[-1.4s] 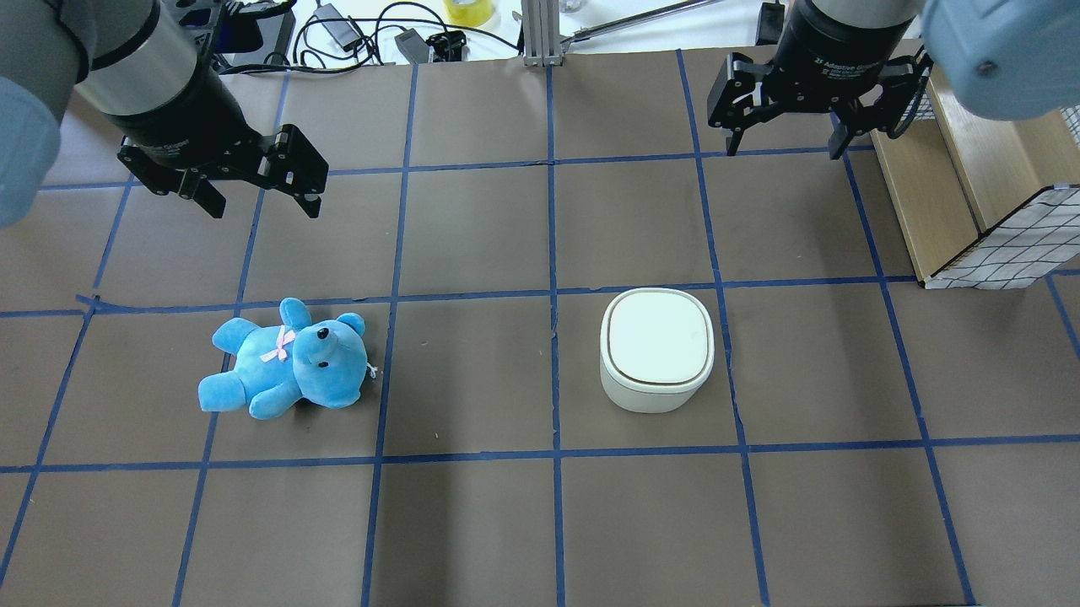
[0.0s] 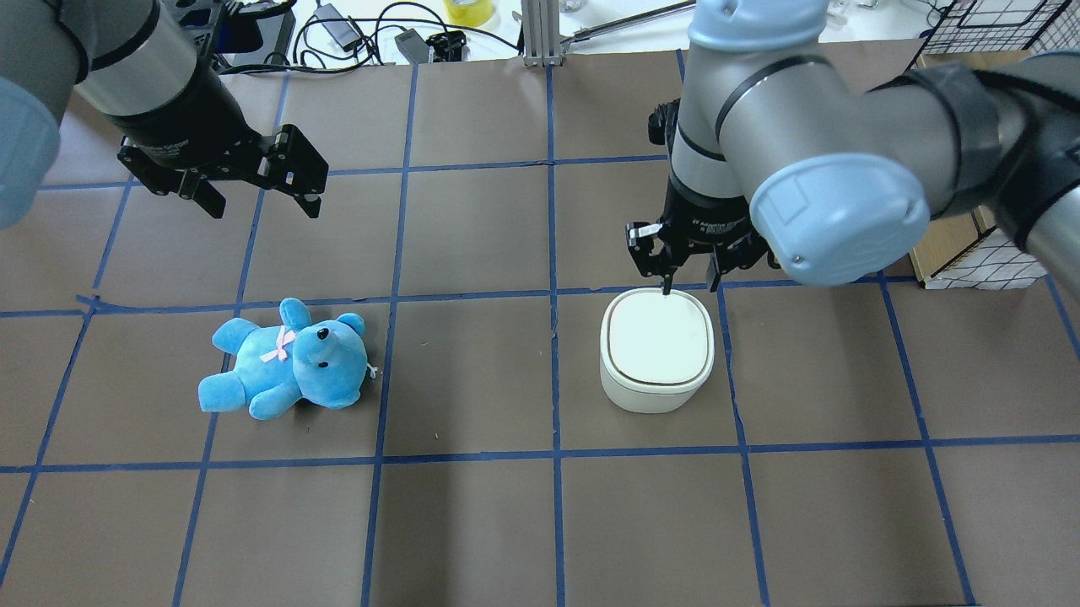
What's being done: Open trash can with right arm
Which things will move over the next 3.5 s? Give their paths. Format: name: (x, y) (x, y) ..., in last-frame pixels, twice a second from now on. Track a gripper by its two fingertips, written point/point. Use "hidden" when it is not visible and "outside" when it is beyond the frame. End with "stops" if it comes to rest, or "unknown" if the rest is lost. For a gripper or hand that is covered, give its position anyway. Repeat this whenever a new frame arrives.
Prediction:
white trash can lid: (656, 336) (656, 336) (656, 338) (648, 330) (636, 319) stops
robot's right gripper: (670, 301)/(702, 299) (671, 340)/(671, 340) (669, 339)/(671, 339) (655, 260)/(710, 257) (732, 164)/(819, 159) (755, 150)/(846, 144) (762, 142)/(858, 134) (761, 145)/(857, 137)

